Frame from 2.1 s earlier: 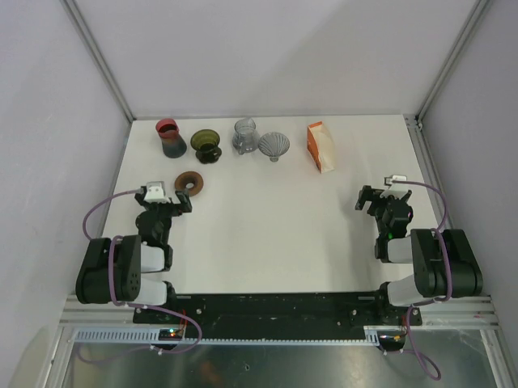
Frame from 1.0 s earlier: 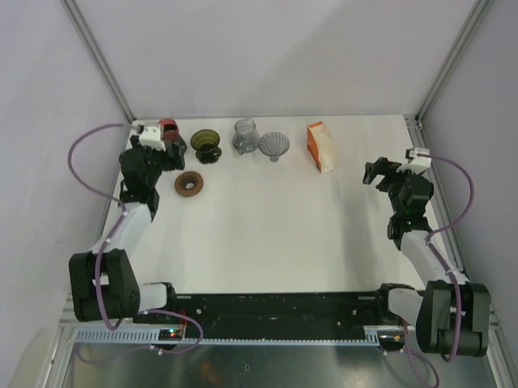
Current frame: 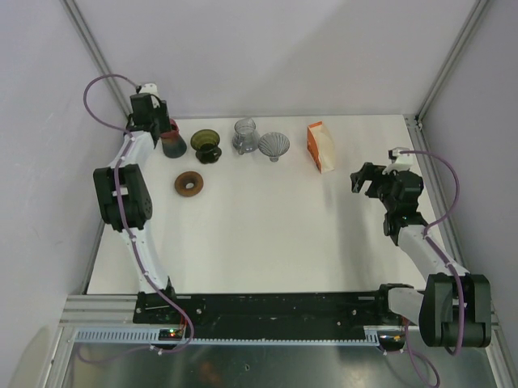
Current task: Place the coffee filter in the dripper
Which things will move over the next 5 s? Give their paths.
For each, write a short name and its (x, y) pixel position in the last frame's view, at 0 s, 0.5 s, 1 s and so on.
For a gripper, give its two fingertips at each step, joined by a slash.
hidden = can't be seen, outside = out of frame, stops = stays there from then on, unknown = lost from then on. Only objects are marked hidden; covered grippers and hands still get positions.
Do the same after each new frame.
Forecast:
red-rimmed grey carafe: (171, 139) (171, 140) (174, 144) (179, 150) (189, 159) (206, 169) (243, 200) stops
robot's left gripper: (149, 125)/(165, 123) (155, 128)/(161, 128) (159, 128)/(159, 128) (162, 134)/(162, 134) (174, 153)/(174, 153) (197, 158)/(197, 158) (233, 189)/(233, 189) (230, 192)/(230, 192) (230, 191)/(232, 190) (227, 184)/(237, 183) (222, 168)/(246, 171)
robot's right gripper: (352, 174)/(376, 176) (351, 174)/(376, 175) (351, 174)/(376, 175) (347, 175)/(371, 175) (343, 175)/(368, 174) (333, 177)/(358, 175) (314, 181)/(339, 176) (303, 187)/(328, 179) (303, 187)/(328, 179) (303, 187)/(328, 180) (305, 174)/(331, 167)

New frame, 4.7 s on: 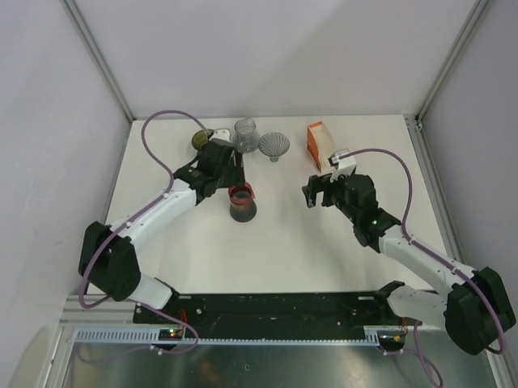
olive green dripper: (206, 145) (206, 145) (206, 145) (206, 145) (205, 145) (206, 148) (212, 144) (225, 144) (229, 151) (229, 154) (235, 155)
robot's left gripper: (223, 178)/(242, 177) (200, 160)/(225, 162) (168, 170)/(191, 170) (180, 146)/(196, 143) (187, 143)/(198, 141) (196, 140)/(196, 140) (197, 133)/(197, 133) (213, 140)/(213, 140) (218, 150)/(218, 150) (219, 152)/(219, 152) (213, 153)/(223, 151)
robot's right gripper: (303, 187)/(329, 179) (308, 176)/(333, 171) (303, 159)/(328, 156) (296, 164)/(321, 160) (298, 170)/(324, 165) (298, 172)/(324, 167) (273, 178)/(298, 164) (242, 178)/(259, 161) (235, 171)/(249, 158) (238, 167)/(242, 163) (248, 163)/(250, 160)

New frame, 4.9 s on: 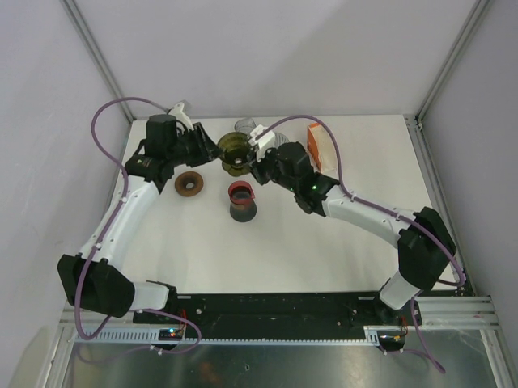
olive green dripper: (236, 154) (235, 167) (236, 175) (237, 179) (238, 180) stops
robot's left gripper: (215, 153)/(222, 151) (193, 150)/(212, 145) (179, 148)/(200, 143) (179, 148)/(201, 144) (180, 148)/(201, 144) (180, 148)/(201, 144) (180, 148)/(201, 144) (181, 148)/(202, 144) (181, 153)/(203, 154) (184, 168)/(205, 173) (184, 168)/(204, 172)
robot's right gripper: (245, 163)/(248, 161) (247, 172)/(249, 170) (247, 186)/(249, 183) (248, 186)/(250, 183) (249, 187)/(251, 184) (251, 191)/(252, 188) (251, 199)/(256, 188) (256, 199)/(266, 179) (318, 150)/(331, 144) (327, 132)/(337, 122) (323, 144)/(327, 131)

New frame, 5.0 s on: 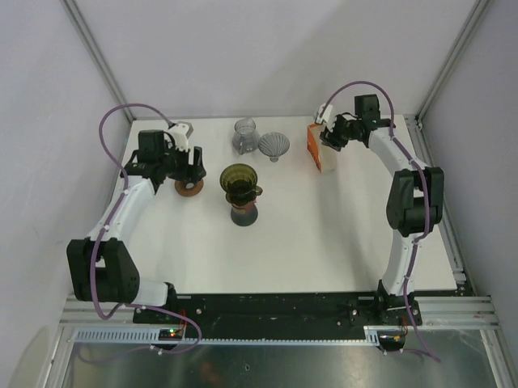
white paper coffee filter: (325, 147) (325, 147) (325, 147) (325, 147) (325, 148) (326, 149) (326, 144) (319, 131) (294, 126) (262, 147) (255, 158)
robot's left gripper: (184, 168)/(205, 173) (185, 169)/(205, 174) (185, 169)/(205, 174) (185, 170)/(205, 174) (185, 170)/(205, 174) (185, 170)/(205, 174) (185, 169)/(205, 174) (182, 164)/(202, 170) (184, 157)/(205, 168) (199, 138)/(220, 152) (243, 127)/(263, 146)
robot's right gripper: (323, 143)/(327, 131) (323, 139)/(325, 128) (322, 139)/(323, 130) (320, 140)/(321, 132) (321, 139)/(321, 137) (321, 138)/(321, 138) (326, 130)/(326, 130) (335, 114)/(335, 114) (300, 112)/(300, 112) (272, 118)/(272, 118) (258, 138)/(258, 138)

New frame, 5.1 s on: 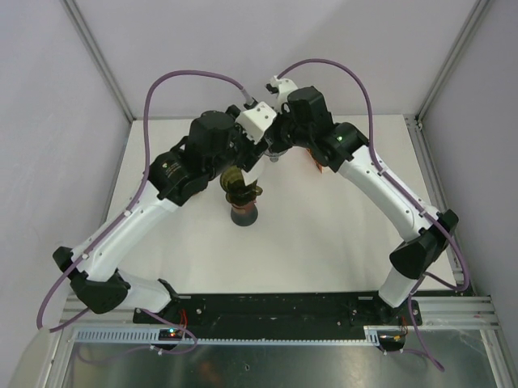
white paper coffee filter: (254, 159) (253, 156) (247, 152) (242, 154) (244, 160) (242, 160) (240, 160) (240, 166) (239, 170) stops
robot's left gripper: (241, 129)/(260, 147) (241, 140)/(253, 151) (246, 145)/(246, 145) (236, 141)/(236, 141) (240, 150)/(240, 150) (241, 154)/(241, 154) (228, 149)/(228, 149) (224, 155)/(224, 155) (227, 165)/(227, 165) (230, 168)/(230, 168) (228, 167)/(232, 171)
robot's right gripper: (259, 140)/(259, 140) (264, 135)/(264, 135) (262, 144)/(267, 142) (268, 193)/(271, 163) (249, 201)/(241, 180) (248, 179)/(246, 175) (244, 175)/(244, 175) (244, 187)/(244, 187) (243, 192)/(242, 190) (246, 191)/(241, 177) (251, 185)/(247, 167)

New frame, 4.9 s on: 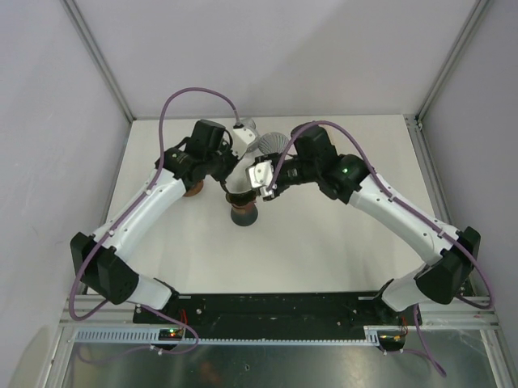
robot's left gripper: (230, 169)/(231, 170) (219, 156)/(237, 172) (183, 141)/(207, 153) (169, 150)/(194, 159) (171, 149)/(196, 158) (172, 149)/(196, 158) (171, 149)/(196, 158) (172, 148)/(197, 157) (173, 149)/(198, 158) (174, 151)/(198, 161) (174, 157)/(197, 165)
robot's right gripper: (251, 186)/(248, 169) (248, 177)/(248, 162) (231, 158)/(231, 158) (231, 175)/(231, 175) (236, 179)/(236, 179) (239, 188)/(239, 188) (239, 183)/(239, 183) (236, 171)/(236, 171) (235, 166)/(237, 161) (270, 144)/(281, 133) (293, 144)/(306, 142)

